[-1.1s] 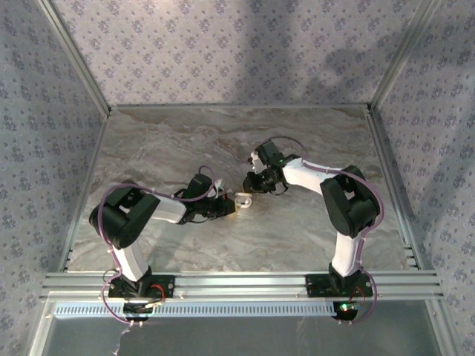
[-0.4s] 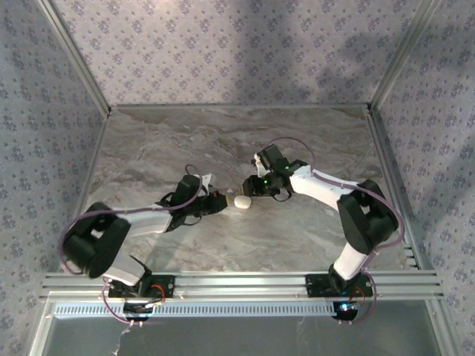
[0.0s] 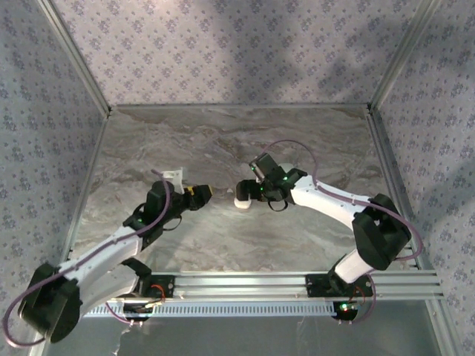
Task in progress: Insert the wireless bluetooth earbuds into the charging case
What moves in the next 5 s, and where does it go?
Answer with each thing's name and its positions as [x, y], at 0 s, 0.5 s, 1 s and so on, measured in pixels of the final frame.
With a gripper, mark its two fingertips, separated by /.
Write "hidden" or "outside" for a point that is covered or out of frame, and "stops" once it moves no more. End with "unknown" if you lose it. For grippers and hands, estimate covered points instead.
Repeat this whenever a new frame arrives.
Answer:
white earbud charging case: [243, 202] [243, 202] [243, 202] hidden hidden hidden [256, 174] stops
robot's left gripper: [198, 189]/[210, 187] [177, 189]/[198, 184] [178, 193]/[197, 186] [179, 193]/[198, 186] [181, 192]/[199, 185] [182, 193]/[201, 186] [186, 194]/[204, 188] [194, 188]/[213, 191] [186, 183]/[207, 192] [183, 191]/[206, 197] [167, 172]/[193, 172]
robot's right gripper: [241, 193]/[262, 193] [233, 194]/[259, 196] [231, 199]/[253, 201] [233, 202]/[251, 203] [239, 201]/[253, 202] [250, 176]/[264, 176] [248, 175]/[265, 175] [244, 175]/[269, 173] [251, 198]/[276, 191] [256, 208]/[280, 198] [284, 170]/[308, 169]

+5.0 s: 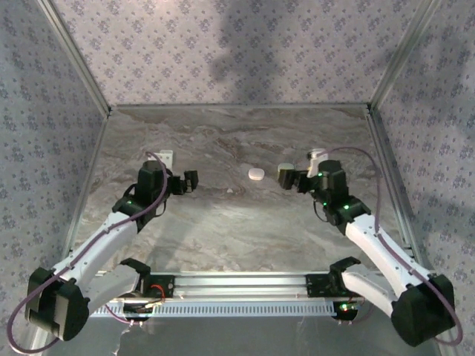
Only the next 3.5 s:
robot's left gripper: [167, 172]/[193, 172] [130, 180]/[157, 174] [130, 185]/[156, 181] [132, 174]/[157, 170] [135, 172]/[160, 169] stops
robot's right gripper: [282, 171]/[307, 170] [330, 169]/[353, 180] [339, 172]/[363, 184] [334, 174]/[358, 183] [325, 169]/[351, 175] [321, 170]/[347, 173] stops

